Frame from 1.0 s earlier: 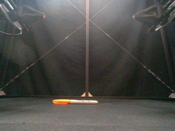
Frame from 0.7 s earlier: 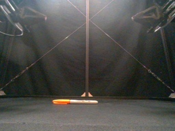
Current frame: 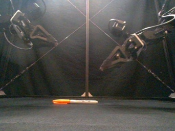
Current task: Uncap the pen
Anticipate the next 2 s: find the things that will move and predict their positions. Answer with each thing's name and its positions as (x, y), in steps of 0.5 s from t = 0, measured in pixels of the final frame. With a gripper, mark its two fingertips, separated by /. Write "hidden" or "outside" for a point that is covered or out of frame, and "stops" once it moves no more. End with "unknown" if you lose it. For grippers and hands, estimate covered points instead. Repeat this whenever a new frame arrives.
marker pen with orange cap: (75, 102) (75, 102) (76, 102) (85, 89) (91, 81)
robot's left gripper: (53, 44)/(49, 37) (54, 53)/(48, 46) (56, 57)/(52, 50) (67, 67)/(65, 64) (72, 74)/(71, 71)
robot's right gripper: (101, 66)/(100, 70) (92, 91)/(93, 91) (93, 94)/(93, 94) (103, 77)/(103, 78) (104, 75)/(103, 76)

